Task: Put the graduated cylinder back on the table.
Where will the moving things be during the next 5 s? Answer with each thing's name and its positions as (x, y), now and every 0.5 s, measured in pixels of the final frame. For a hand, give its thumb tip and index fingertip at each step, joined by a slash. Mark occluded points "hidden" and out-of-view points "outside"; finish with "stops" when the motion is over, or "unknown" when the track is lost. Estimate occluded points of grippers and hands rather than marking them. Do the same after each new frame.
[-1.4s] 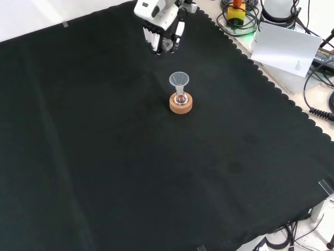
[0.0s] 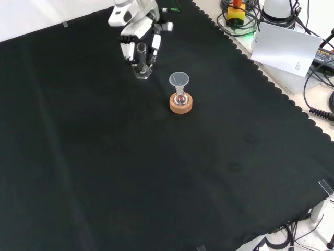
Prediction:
clear graduated cylinder: (142, 61) (134, 67) (127, 73) (125, 76) (123, 78) (122, 80) (121, 81) (119, 82) stops
five-fingered robot hand: (149, 66)/(136, 67) (141, 73)/(128, 75) (135, 79)/(122, 81) (132, 82)/(119, 84) (131, 83)/(118, 85) (129, 85)/(116, 87) (128, 86)/(113, 88) (129, 85)/(108, 87) (130, 78)/(102, 78) (132, 65)/(99, 62) (133, 52)/(95, 46)

